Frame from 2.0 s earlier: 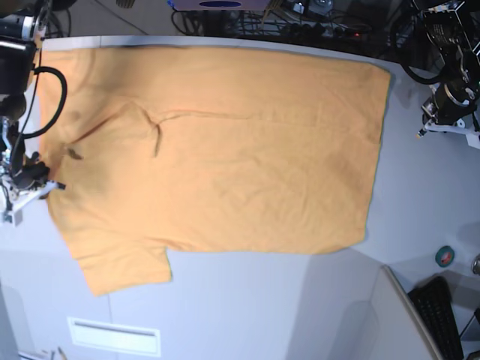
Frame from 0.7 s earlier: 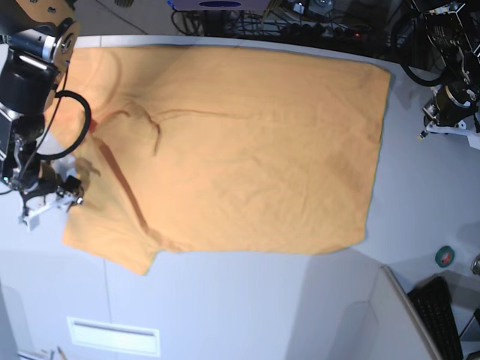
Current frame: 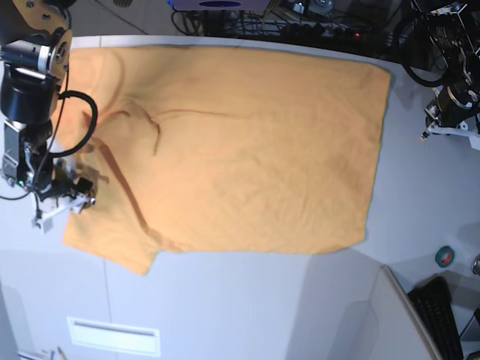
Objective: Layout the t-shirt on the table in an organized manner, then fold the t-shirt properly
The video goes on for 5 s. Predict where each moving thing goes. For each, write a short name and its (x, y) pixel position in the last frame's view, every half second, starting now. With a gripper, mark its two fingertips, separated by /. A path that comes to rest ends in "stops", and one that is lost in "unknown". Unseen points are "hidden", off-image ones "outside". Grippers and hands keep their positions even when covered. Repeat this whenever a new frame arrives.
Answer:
orange t-shirt: (211, 151) (211, 151) (213, 148) (213, 148) (213, 148) (213, 148) (213, 148) (213, 146) (213, 142) (212, 139) (206, 138)
robot's left gripper: (432, 133)/(432, 133) (428, 137)/(428, 137) (402, 195)/(377, 217) (379, 201)/(363, 211) (371, 207)/(370, 207) (399, 200)/(385, 209) (373, 205)/(351, 219) (356, 208)/(355, 208) (367, 199)/(366, 199) (375, 214)/(374, 214) (351, 142)/(350, 142)
robot's right gripper: (88, 207)/(71, 197) (79, 203)/(78, 203) (67, 224)/(66, 224) (63, 225)/(63, 225) (66, 223)/(66, 223) (69, 217)/(68, 217) stops

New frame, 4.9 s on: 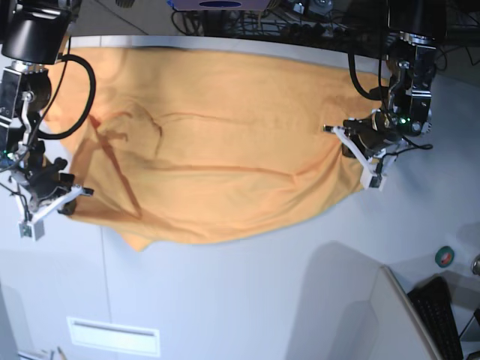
orange t-shirt: (206, 139) (206, 133) (205, 131) (205, 131) (205, 131) (209, 136) (211, 144) (212, 153) (208, 148) (209, 128) (214, 118)
robot's left gripper: (346, 158)/(345, 158) (376, 129)/(345, 125) (395, 170)/(364, 171) (371, 178)/(340, 180) (357, 183)/(354, 183) (360, 207)/(359, 208) (368, 258)/(367, 258) (352, 271)/(351, 271) (351, 239)/(350, 239) (375, 205)/(374, 205) (386, 178)/(385, 177)
robot's right gripper: (69, 217)/(69, 217) (69, 216)/(69, 216) (69, 216)/(69, 216) (70, 212)/(70, 212) (70, 212)/(70, 212) (70, 220)/(70, 220) (61, 254)/(60, 253) (69, 249)/(68, 249) (65, 231)/(64, 231) (48, 201)/(47, 201) (43, 164)/(43, 164)

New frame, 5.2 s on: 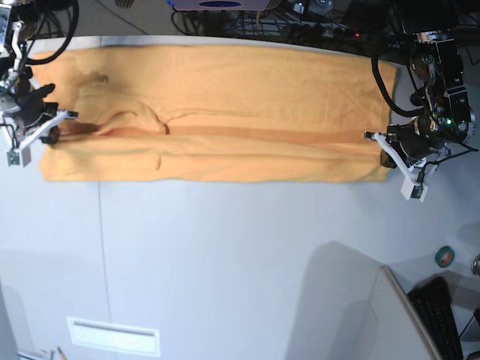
orange t-shirt: (215, 115) (216, 110) (216, 109) (215, 107) (214, 106) (201, 136) (197, 144) (198, 144) (199, 144) (226, 148) (218, 148)
robot's left gripper: (385, 165)/(384, 164) (382, 134)/(381, 134) (429, 155)/(394, 152) (369, 133)/(369, 133) (367, 135)/(367, 135) (350, 164)/(350, 164) (388, 176)/(388, 176) (382, 152)/(351, 163) (364, 157)/(358, 159) (397, 170)/(395, 171) (342, 172)/(340, 171)
robot's right gripper: (50, 147)/(49, 147) (57, 125)/(57, 125) (52, 132)/(36, 130) (74, 122)/(74, 122) (64, 127)/(64, 127) (57, 148)/(57, 148) (41, 180)/(41, 180) (59, 173)/(59, 173) (60, 171)/(60, 171) (61, 165)/(61, 165) (64, 165)/(64, 165)

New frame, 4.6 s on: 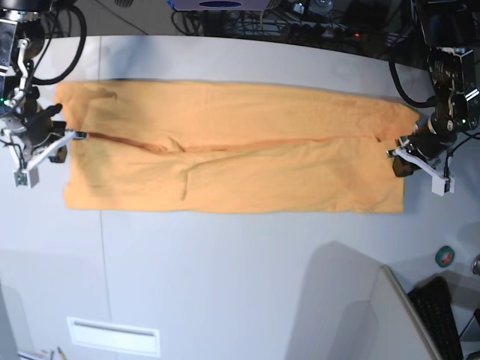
orange t-shirt: (233, 148) (214, 148) (195, 147) stops
robot's left gripper: (397, 174)/(396, 174) (324, 174)/(322, 174) (264, 177)/(262, 176) (245, 166)/(243, 166) (247, 169)/(244, 168) (249, 162)/(224, 155) (266, 171)/(266, 171) (269, 180)/(269, 180) (219, 201)/(219, 201) (307, 169)/(307, 169) (357, 150)/(357, 150)
robot's right gripper: (60, 165)/(60, 165) (65, 165)/(65, 165) (65, 165)/(64, 165) (65, 165)/(65, 165) (64, 165)/(64, 165) (64, 165)/(64, 165) (64, 164)/(63, 164) (64, 165)/(64, 165) (64, 166)/(63, 166) (83, 174)/(75, 171) (82, 169)/(58, 158)

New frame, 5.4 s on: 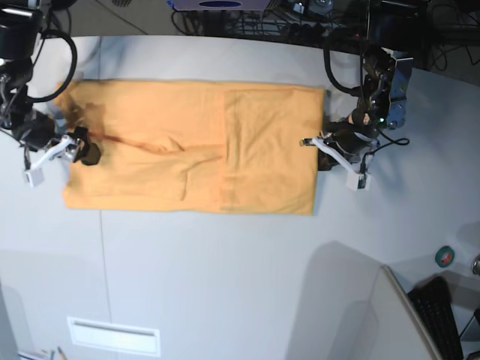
orange t-shirt: (191, 147) (188, 148) (184, 152) (180, 156) (180, 159) (198, 158) (218, 159) (227, 159) (225, 156) stops
robot's left gripper: (321, 167)/(321, 167) (304, 185)/(304, 185) (302, 185)/(302, 185) (274, 185)/(274, 185) (272, 186)/(272, 186) (272, 181)/(272, 181) (272, 180)/(271, 180) (272, 178)/(272, 178) (293, 164)/(293, 164) (374, 123)/(373, 123) (375, 131)/(375, 131)
robot's right gripper: (93, 162)/(70, 154) (103, 162)/(82, 154) (94, 158)/(92, 157) (84, 175)/(82, 175) (132, 186)/(130, 187) (198, 183)/(196, 184) (235, 179)/(232, 181) (261, 187)/(259, 188) (260, 178)/(258, 179) (269, 164)/(249, 174) (307, 166)/(283, 181)

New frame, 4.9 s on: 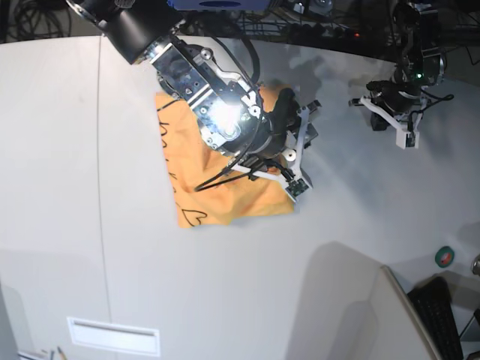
orange t-shirt: (226, 154) (226, 154) (226, 154) (226, 154) (227, 155) (227, 155) (227, 155) (229, 156) (231, 155) (236, 152) (239, 150)
robot's left gripper: (374, 130)/(374, 130) (378, 129)/(378, 129) (379, 130)/(379, 130) (380, 131)/(380, 131) (413, 134)/(413, 134) (411, 133)/(411, 133) (410, 127)/(410, 127) (410, 127)/(410, 127) (410, 129)/(410, 129) (411, 129)/(411, 129) (355, 146)/(355, 146)
robot's right gripper: (304, 150)/(280, 166) (159, 214)/(159, 214) (199, 168)/(199, 168) (250, 106)/(250, 106) (224, 169)/(224, 169) (222, 156)/(222, 156) (247, 172)/(247, 172) (281, 235)/(281, 235) (268, 189)/(268, 189) (304, 158)/(304, 158) (217, 196)/(217, 196)

